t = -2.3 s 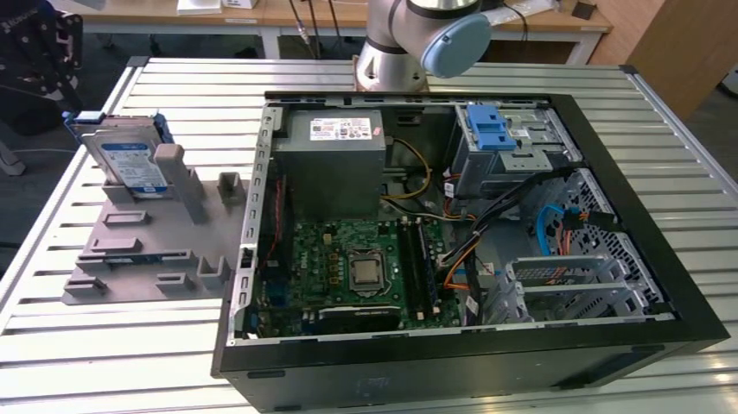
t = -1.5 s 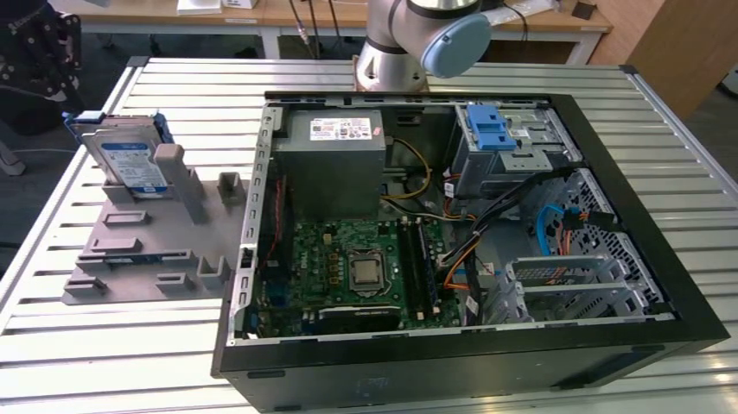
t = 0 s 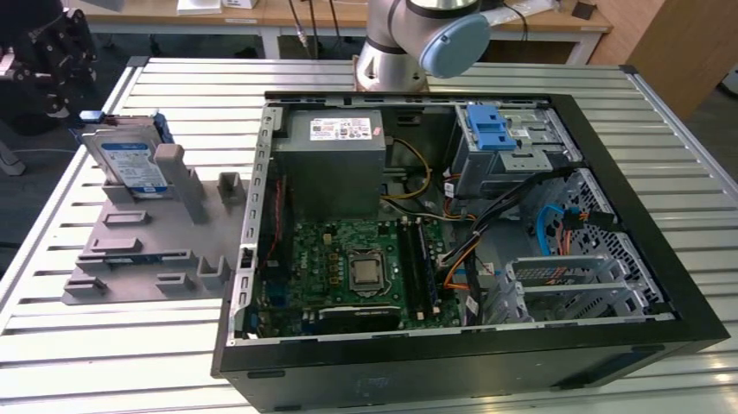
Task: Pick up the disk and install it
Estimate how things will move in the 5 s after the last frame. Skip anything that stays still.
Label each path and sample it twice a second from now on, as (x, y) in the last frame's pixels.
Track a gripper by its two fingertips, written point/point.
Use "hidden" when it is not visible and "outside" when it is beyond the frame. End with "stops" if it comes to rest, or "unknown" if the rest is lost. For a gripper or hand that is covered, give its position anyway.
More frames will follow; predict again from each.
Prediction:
gripper: (97, 104)/(80, 130) (100, 110)/(84, 135) (103, 115)/(87, 141) (106, 120)/(90, 145) (108, 124)/(94, 148) (109, 128)/(96, 150) (110, 131)/(98, 152) (111, 134)/(99, 155) stops

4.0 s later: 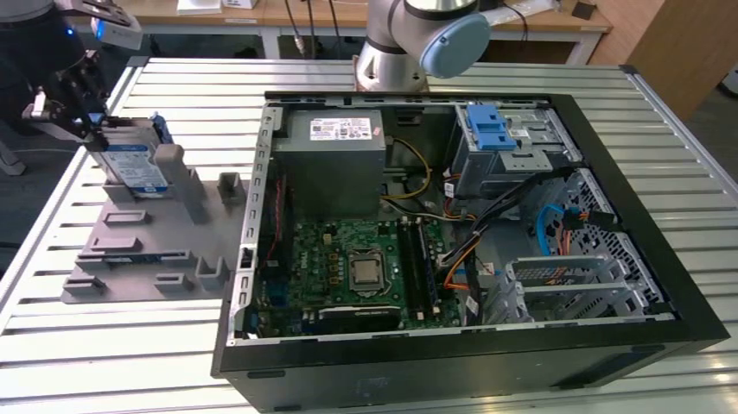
hard disk in blue caddy: (126, 155) (126, 154) (127, 153) (127, 153) (127, 154) (127, 153) (126, 151) (125, 149) (124, 147) (122, 144) (121, 141)
gripper: (110, 139)/(102, 153) (109, 139)/(102, 153) (109, 139)/(103, 153) (110, 137)/(101, 155) (110, 139)/(102, 153) (109, 139)/(102, 152) (108, 136)/(100, 150) (107, 135)/(100, 149) (106, 133)/(98, 147) (103, 129)/(96, 143) (101, 125)/(93, 139)

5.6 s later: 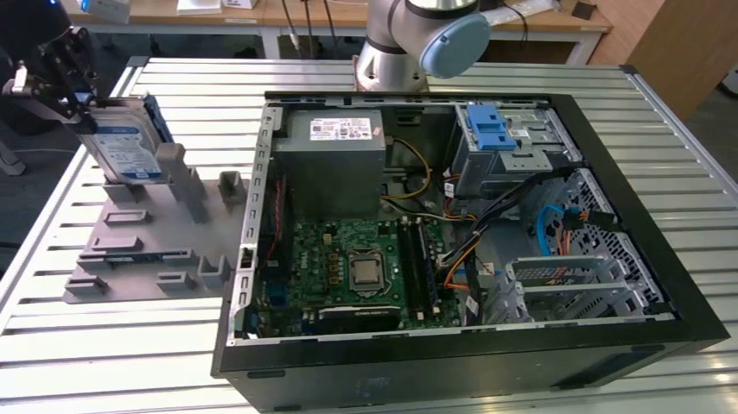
hard disk in blue caddy: (119, 137) (118, 135) (117, 133) (117, 131) (116, 129) (116, 127) (115, 125) (114, 122) (112, 119) stops
gripper: (98, 122)/(90, 136) (96, 118)/(88, 132) (94, 115)/(86, 129) (93, 113)/(84, 127) (92, 111)/(83, 125) (90, 109)/(82, 123) (89, 107)/(80, 121) (87, 104)/(78, 118) (85, 101)/(76, 115) (83, 98)/(74, 112) (81, 95)/(72, 109)

